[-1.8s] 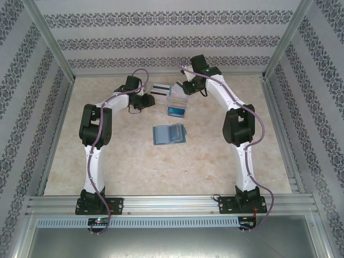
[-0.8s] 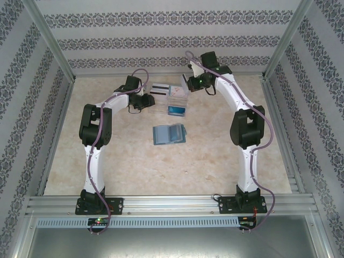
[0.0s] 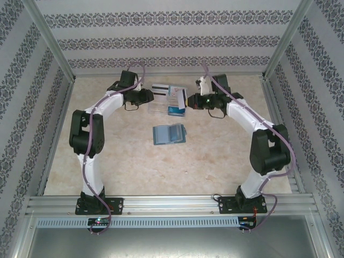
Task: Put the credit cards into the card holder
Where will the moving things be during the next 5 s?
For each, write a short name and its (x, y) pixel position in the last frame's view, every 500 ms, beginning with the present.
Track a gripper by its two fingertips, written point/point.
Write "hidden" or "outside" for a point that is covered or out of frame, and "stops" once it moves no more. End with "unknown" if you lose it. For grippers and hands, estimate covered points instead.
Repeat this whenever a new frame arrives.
white card with black stripe: (182, 99) (173, 135) (173, 133) (172, 132) (170, 133) stops
robot's left gripper: (148, 100)/(153, 99) (150, 130)/(155, 129) (151, 136)/(157, 135) stops
robot's right gripper: (186, 103)/(187, 103) (177, 138)/(177, 138) (177, 136)/(178, 136) (176, 136)/(176, 136) (174, 136)/(174, 136) (175, 138)/(175, 139) (174, 138)/(174, 138) (177, 137)/(177, 137) (178, 137)/(178, 137) (173, 137)/(173, 137) (174, 139)/(174, 139)

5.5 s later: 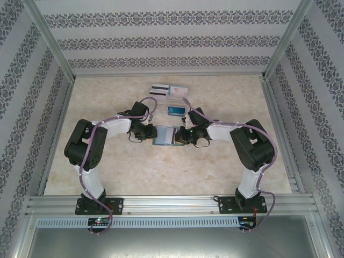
robot's right gripper: (175, 141)/(175, 141) (172, 141)/(172, 141) (173, 142)/(173, 142) (175, 143)/(175, 143) (175, 145)/(175, 145) (174, 144)/(174, 144) (177, 143)/(177, 143) (177, 144)/(177, 144) (176, 143)/(176, 143) (170, 140)/(170, 141) (170, 136)/(175, 137)

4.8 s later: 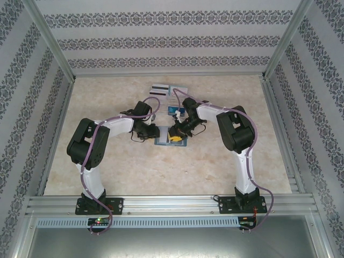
white card with black stripe: (164, 135) (166, 135) (166, 135) (168, 136) (173, 136) (179, 133) stops
robot's left gripper: (155, 137)/(158, 137) (158, 123)/(161, 122) (160, 123)/(164, 123) (153, 135)/(157, 135) (164, 148)/(168, 147) (175, 144)/(179, 143) (165, 114)/(169, 115) (164, 121)/(168, 122) (163, 121)/(167, 122) (160, 127)/(164, 128) (144, 108)/(150, 107)
robot's right gripper: (169, 139)/(171, 140) (179, 132)/(184, 133) (173, 154)/(179, 154) (172, 139)/(177, 140) (166, 127)/(171, 127) (176, 121)/(182, 121) (183, 121)/(188, 122) (187, 123)/(192, 124) (187, 124)/(192, 125) (186, 115)/(192, 116) (185, 94)/(196, 92)

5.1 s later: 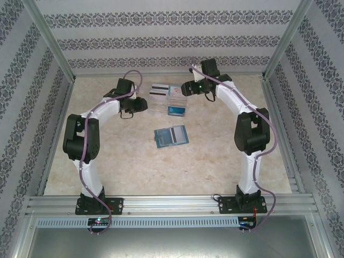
robot's right gripper: (184, 90)/(196, 88) (182, 89)/(193, 84) (179, 92)/(190, 86) (177, 91)/(188, 85) (178, 93)/(189, 87) (181, 90)/(190, 86) (182, 90)/(189, 87) (184, 88)/(188, 86) (185, 86)/(187, 86) stops

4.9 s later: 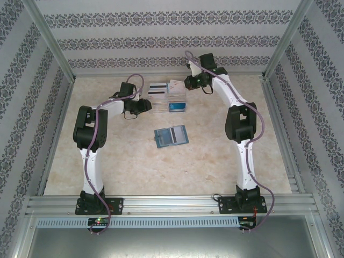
pink floral card: (177, 87) (177, 84) (178, 84) (181, 84) (180, 90) (179, 88) (179, 86) (178, 84) (178, 87) (178, 90) (179, 101)
robot's left gripper: (146, 110)/(151, 108) (146, 110)/(151, 108) (144, 113)/(150, 111) (145, 101)/(151, 98) (172, 91)/(174, 87) (173, 88)/(175, 84) (174, 87)/(176, 83) (175, 85)/(176, 83) (173, 86)/(173, 86) (175, 90)/(175, 90) (174, 93)/(175, 91)
robot's right gripper: (186, 85)/(187, 85) (184, 83)/(184, 83) (185, 85)/(185, 85) (188, 87)/(188, 87) (186, 94)/(186, 94) (187, 90)/(187, 90) (189, 87)/(189, 87) (185, 89)/(185, 89) (190, 90)/(192, 92) (182, 92)/(183, 94) (181, 96)/(181, 96)

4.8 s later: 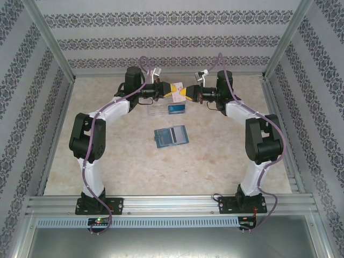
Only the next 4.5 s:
pink floral card: (178, 92) (180, 116) (176, 135) (175, 135) (173, 135) (171, 135) stops
robot's left gripper: (175, 90)/(175, 90) (161, 110)/(164, 108) (151, 137)/(155, 135) (152, 137)/(156, 136) stops
robot's right gripper: (180, 93)/(180, 93) (181, 116)/(182, 116) (178, 135)/(178, 135) (177, 135)/(177, 135) (176, 135)/(176, 135) (174, 136)/(174, 136) (173, 134)/(173, 134) (174, 136)/(174, 136) stops

